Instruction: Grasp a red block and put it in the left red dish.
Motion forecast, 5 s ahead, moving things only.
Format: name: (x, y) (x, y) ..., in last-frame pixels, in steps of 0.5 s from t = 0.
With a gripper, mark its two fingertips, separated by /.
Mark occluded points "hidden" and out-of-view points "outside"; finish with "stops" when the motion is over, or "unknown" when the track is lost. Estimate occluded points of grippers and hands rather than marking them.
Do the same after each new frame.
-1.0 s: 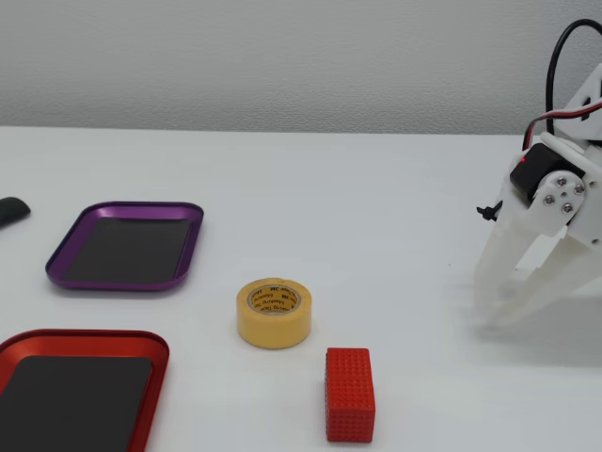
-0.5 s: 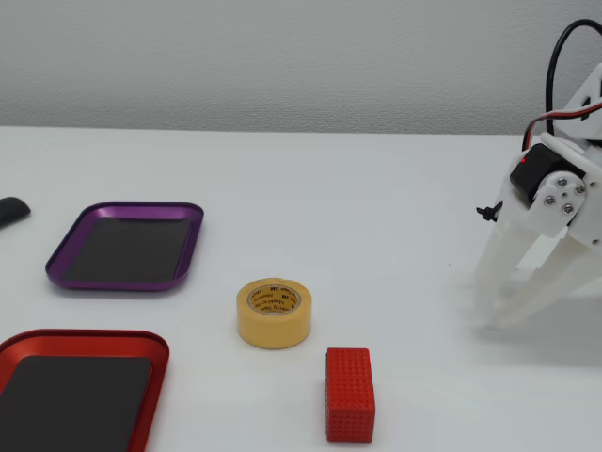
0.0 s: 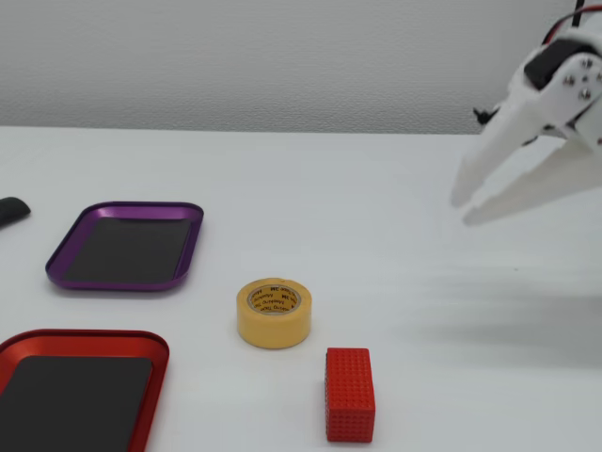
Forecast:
red block: (350, 395) (350, 395) (350, 395) (350, 395) (339, 379) (278, 299) (217, 218) (156, 226) (94, 293) (49, 351) (31, 398)
white robot gripper: (456, 202)/(468, 221) (414, 270)/(466, 281) (368, 333)/(455, 341) (315, 378)/(413, 394) (287, 386)/(377, 402) (231, 299)/(317, 330) (176, 211)/(256, 258) (117, 219)/(194, 263) (55, 290)/(131, 321) (29, 347)/(103, 369) (54, 382)/(128, 401)

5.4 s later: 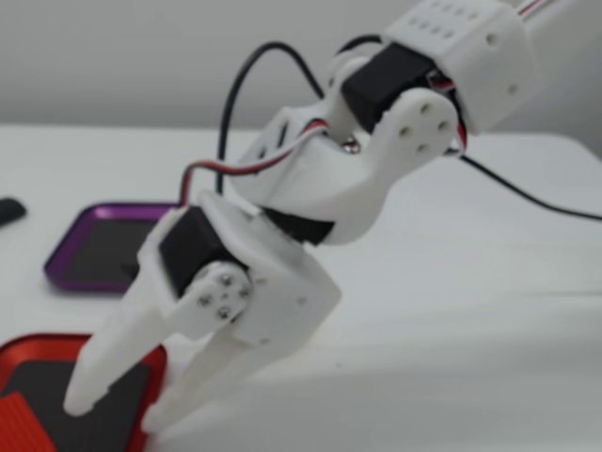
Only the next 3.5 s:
white robot gripper: (74, 411)/(149, 428) (45, 258)/(144, 283) (288, 129)/(374, 158) (352, 198)/(424, 230) (415, 268)/(473, 301) (435, 287)/(486, 315) (471, 310)/(483, 316) (471, 310)/(483, 316)

